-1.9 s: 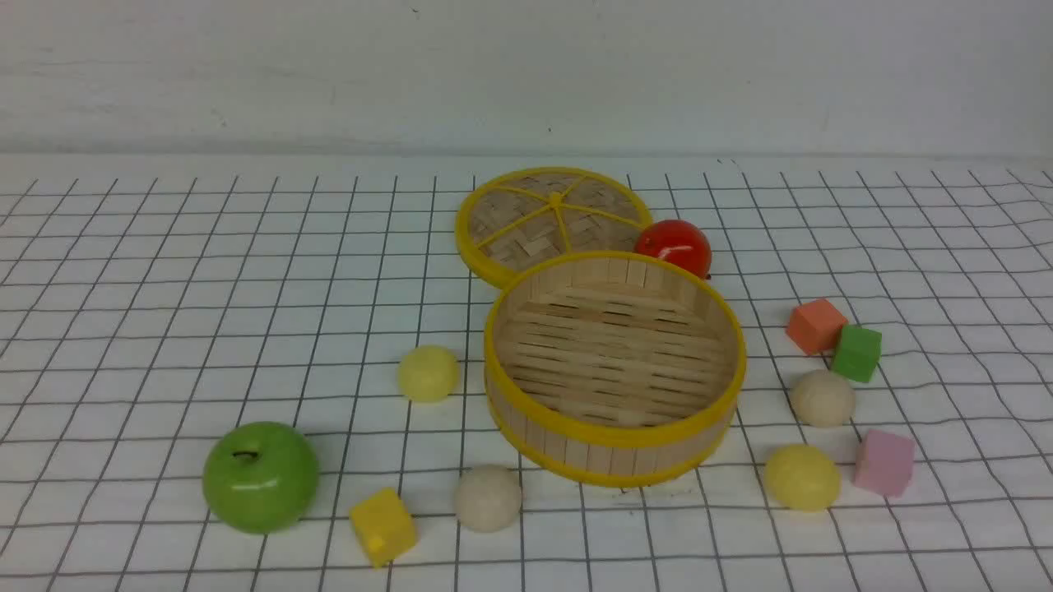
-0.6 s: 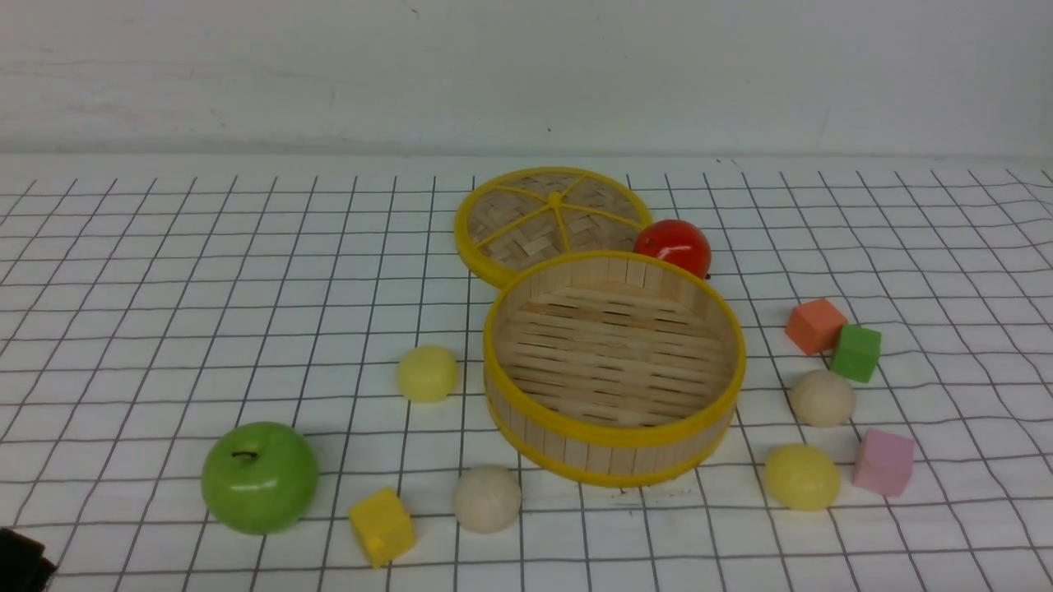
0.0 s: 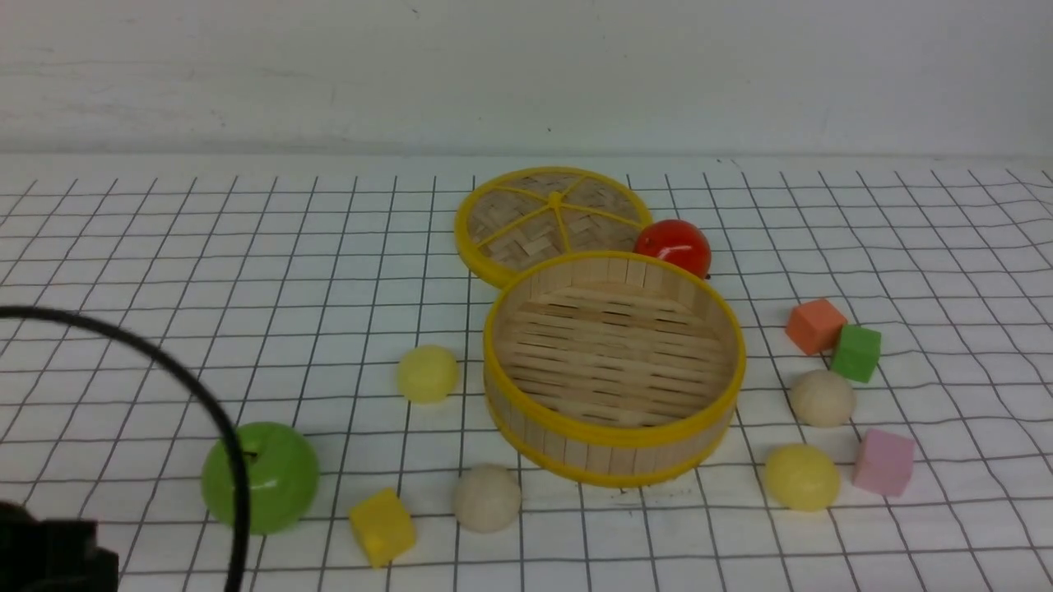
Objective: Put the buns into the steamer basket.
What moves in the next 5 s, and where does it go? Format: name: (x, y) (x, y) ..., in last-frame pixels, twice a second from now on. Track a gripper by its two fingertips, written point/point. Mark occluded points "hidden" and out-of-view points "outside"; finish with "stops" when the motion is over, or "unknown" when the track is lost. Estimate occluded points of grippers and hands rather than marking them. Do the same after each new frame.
white bun: (487, 498) (487, 498) (486, 499) (485, 501) (484, 501) (537, 404) (580, 393) stops
robot's left gripper: (108, 547)/(109, 546) (388, 495)/(388, 495) (512, 488)/(516, 490) (499, 461)/(536, 480) (509, 470)/(531, 481) (577, 314)/(578, 315) (591, 362)/(618, 373) (424, 254)/(470, 267) (421, 333)/(449, 343) (432, 357)/(461, 367) (447, 357)/(447, 357)

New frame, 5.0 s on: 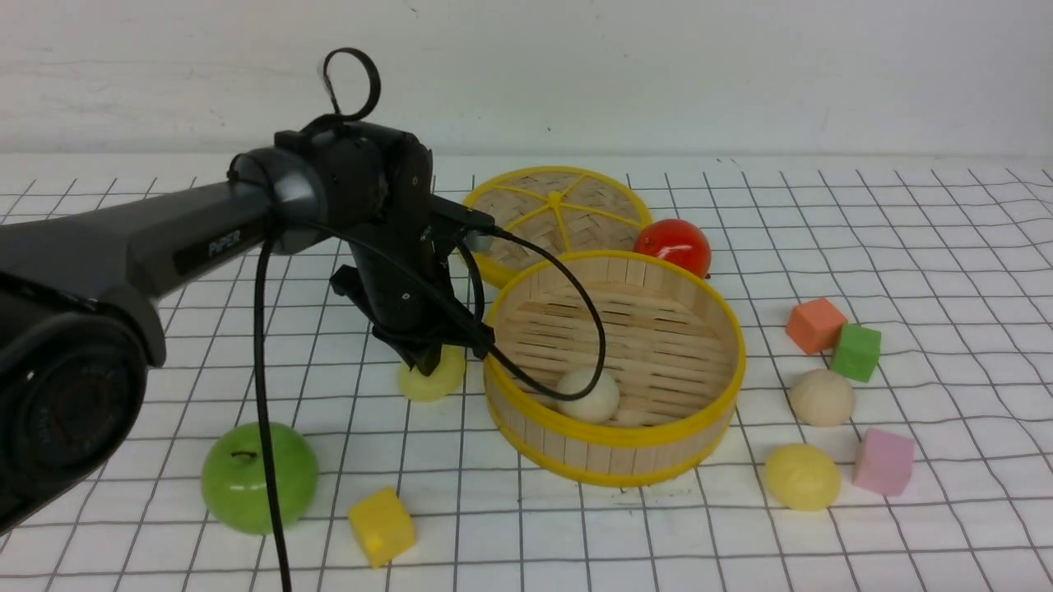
yellow bun: (431, 372) (474, 291) (573, 322) stops
yellow bun: (801, 477) (801, 477) (801, 477) (801, 477) (801, 477) (801, 477) (801, 477) (801, 477) (800, 478) (778, 441) (703, 383)
robot's left gripper: (447, 357)/(447, 357) (494, 261)/(494, 261) (588, 293)/(606, 300) (544, 205)/(597, 213) (401, 276)/(401, 276) (170, 510)/(170, 510) (175, 523)/(175, 523) (175, 523)/(175, 523) (175, 523)/(175, 523) (175, 523)/(175, 523) (167, 510)/(168, 510)
robot's right gripper: outside outside outside outside outside outside (944, 511)/(950, 511) (789, 457)/(834, 452) (781, 466)/(818, 462) (801, 460)/(804, 459) (678, 320)/(683, 319)

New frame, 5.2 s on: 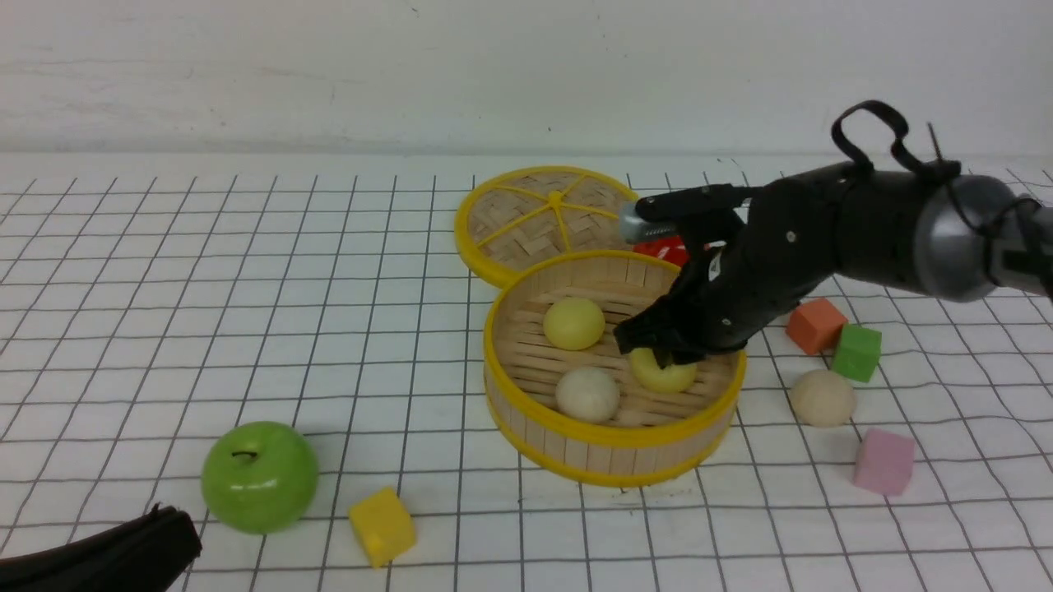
white bun: (821, 398) (821, 398) (822, 398) (807, 373) (766, 312) (661, 309) (633, 315) stops
robot's left gripper: (162, 502)/(164, 503) (167, 512)/(171, 514) (167, 512)/(171, 514) (168, 512)/(171, 514) (167, 512)/(172, 514) (167, 512)/(172, 515) (167, 512)/(172, 515) (166, 512)/(173, 515) (166, 511)/(173, 515) (169, 518)/(178, 523) (172, 524)/(183, 530)
robot's right gripper: (655, 356)/(673, 351) (714, 290)/(772, 279) (807, 368)/(846, 365) (795, 384)/(828, 382) (797, 321)/(800, 320) (635, 296)/(644, 294) (663, 259)/(717, 245) (919, 343)/(934, 341) outside outside outside

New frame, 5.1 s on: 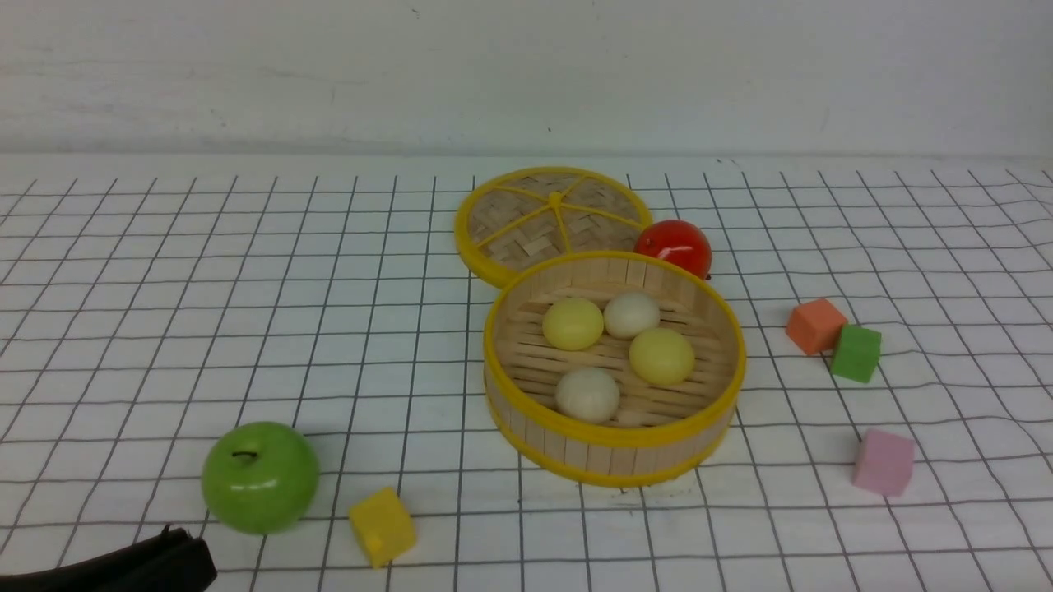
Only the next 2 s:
robot's left gripper: (172, 524)/(183, 530) (171, 524)/(183, 530) (18, 559)/(18, 559) outside outside

